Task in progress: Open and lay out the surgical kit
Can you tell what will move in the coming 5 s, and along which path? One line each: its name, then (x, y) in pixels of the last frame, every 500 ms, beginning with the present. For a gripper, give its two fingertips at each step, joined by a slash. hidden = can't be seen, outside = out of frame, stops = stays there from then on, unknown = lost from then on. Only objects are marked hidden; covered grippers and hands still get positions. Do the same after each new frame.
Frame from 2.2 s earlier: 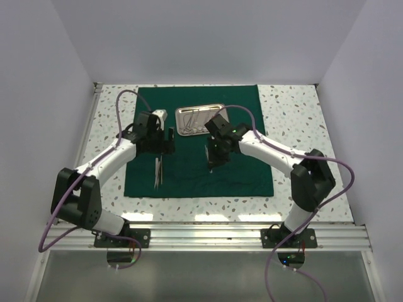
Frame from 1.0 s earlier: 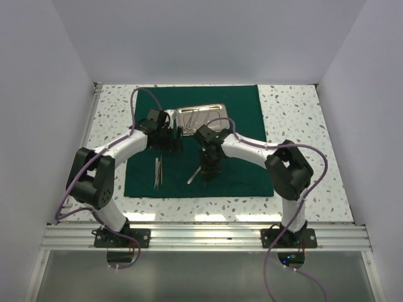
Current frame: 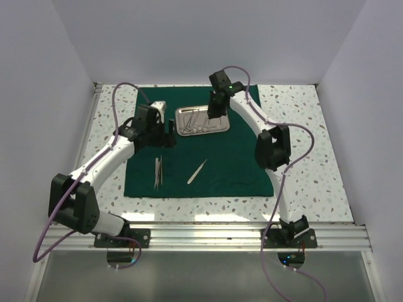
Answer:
steel scalpel handle: (218, 119) (218, 119) (217, 118) (225, 143) (223, 162) (211, 164) (201, 167) stops
robot's left gripper: (157, 142)/(175, 142) (152, 145)/(171, 145) (152, 147)/(171, 146) (160, 146)/(178, 146) (170, 132)/(188, 133) (165, 139)/(183, 140) (165, 139)/(183, 141) (164, 139)/(183, 141) (163, 139)/(182, 141) (157, 137)/(176, 138) (152, 139)/(172, 140)
robot's right gripper: (210, 117)/(210, 117) (212, 121)/(212, 121) (215, 121)/(215, 121) (225, 145)/(225, 145) (222, 169)/(222, 169) (215, 172)/(215, 172) (201, 173)/(201, 173) (193, 167)/(206, 168) (213, 113)/(225, 115) (215, 119)/(226, 120) (221, 123)/(231, 124)

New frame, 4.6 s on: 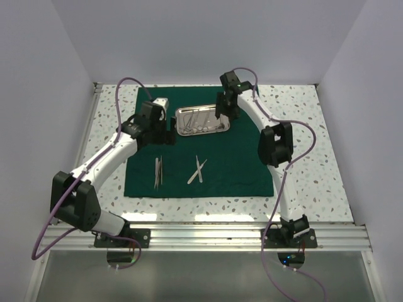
steel scalpel handle: (220, 118) (220, 118) (220, 118) (220, 118) (219, 118) (218, 118) (218, 116) (218, 116) (218, 117) (217, 122) (204, 145)
robot's left gripper: (155, 138)/(174, 139) (151, 139)/(171, 139) (149, 140)/(170, 140) (148, 143)/(168, 143) (147, 145)/(167, 145) (147, 149)/(167, 149) (146, 150)/(167, 150) (144, 150)/(164, 150) (145, 149)/(165, 149) (150, 143)/(170, 144) (157, 144)/(176, 145)
robot's right gripper: (218, 118)/(229, 119) (222, 123)/(231, 124) (221, 117)/(231, 118) (214, 120)/(224, 120) (217, 126)/(227, 126) (220, 125)/(228, 125) (218, 122)/(224, 122) (220, 123)/(220, 123) (220, 123)/(220, 123) (223, 129)/(223, 129) (202, 165)/(202, 165)

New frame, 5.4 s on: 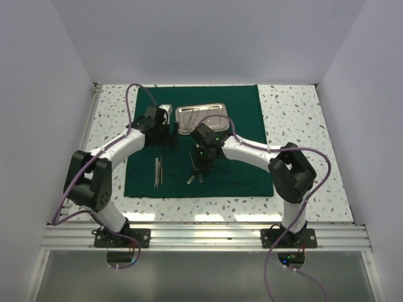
robot's left gripper: (160, 144)/(178, 144) (166, 111)/(185, 112) (179, 110)/(196, 112) (185, 115)/(202, 119) (188, 110)/(203, 112) (182, 107)/(193, 107) (184, 103)/(194, 103) (182, 106)/(190, 106) (183, 111)/(191, 112) (182, 112)/(191, 112) (183, 108)/(193, 109)
robot's right gripper: (195, 175)/(195, 175) (190, 172)/(203, 170) (222, 137)/(237, 137) (228, 145)/(242, 145) (229, 146)/(243, 146) (228, 147)/(241, 147) (227, 148)/(240, 147) (227, 149)/(239, 148) (227, 149)/(239, 148) (227, 149)/(239, 149) (227, 152)/(238, 151)

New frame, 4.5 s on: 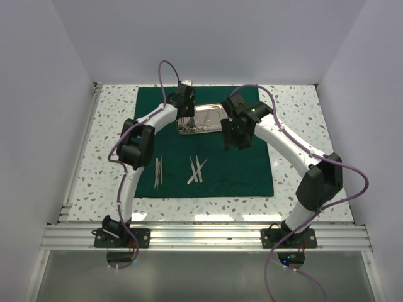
ring-handled steel forceps: (188, 122) (188, 122) (188, 122) (188, 122) (188, 122) (188, 122) (188, 121) (188, 121) (188, 119) (187, 114) (214, 147)
robot's left gripper: (182, 112)/(191, 112) (183, 108)/(193, 109) (186, 109)/(195, 110) (185, 115)/(194, 115) (183, 114)/(191, 114) (187, 110)/(194, 111) (189, 110)/(192, 110) (190, 109)/(190, 109) (192, 103)/(192, 103) (190, 94)/(190, 94) (216, 127)/(216, 127)
robot's right gripper: (227, 149)/(239, 149) (227, 152)/(238, 151) (227, 153)/(239, 152) (228, 154)/(239, 153) (228, 154)/(239, 153) (228, 154)/(239, 153) (228, 154)/(239, 153) (229, 153)/(240, 152) (226, 149)/(237, 149) (227, 147)/(237, 147) (247, 128)/(259, 129)

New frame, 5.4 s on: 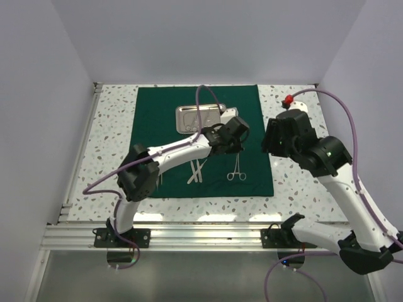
ring-handled steel forceps: (237, 167) (240, 177) (242, 182) stops
steel scissors: (194, 121) (194, 121) (194, 121) (194, 121) (194, 121) (193, 120) (192, 119) (190, 112) (207, 123) (229, 157) (235, 174)
robot's left gripper: (238, 147)/(238, 147) (238, 151)/(259, 150) (197, 99)/(217, 99) (187, 106)/(204, 108) (190, 106)/(203, 107) (195, 107)/(195, 107) (194, 108)/(194, 108) (193, 95)/(193, 95) (201, 98)/(201, 98) (242, 148)/(242, 148) (237, 158)/(237, 158)
robot's right gripper: (263, 143)/(275, 145) (274, 153)/(287, 155) (264, 148)/(277, 149) (251, 135)/(264, 136) (250, 136)/(262, 136) (250, 137)/(262, 137) (249, 137)/(261, 137) (248, 138)/(261, 138) (252, 136)/(265, 136) (269, 144)/(282, 145) (285, 157)/(299, 159)

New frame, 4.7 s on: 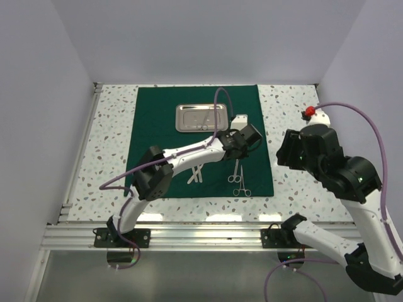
steel scissors: (205, 120) (205, 120) (205, 120) (205, 120) (205, 120) (205, 120) (203, 120) (198, 120) (198, 121) (197, 109) (214, 135)
robot's left gripper: (239, 152)/(239, 152) (232, 159)/(241, 159) (213, 112)/(229, 112) (195, 106)/(206, 108) (201, 105)/(211, 106) (206, 108)/(216, 110) (200, 109)/(206, 109) (199, 108)/(199, 108) (201, 108)/(201, 108) (200, 91)/(200, 91) (208, 106)/(208, 106)
robot's right gripper: (277, 152)/(291, 154) (285, 157)/(299, 159) (277, 153)/(290, 154) (268, 138)/(281, 141) (263, 138)/(275, 140) (264, 142)/(277, 142) (268, 144)/(282, 144) (265, 143)/(279, 142) (264, 141)/(277, 140) (264, 139)/(278, 140) (267, 140)/(281, 141)

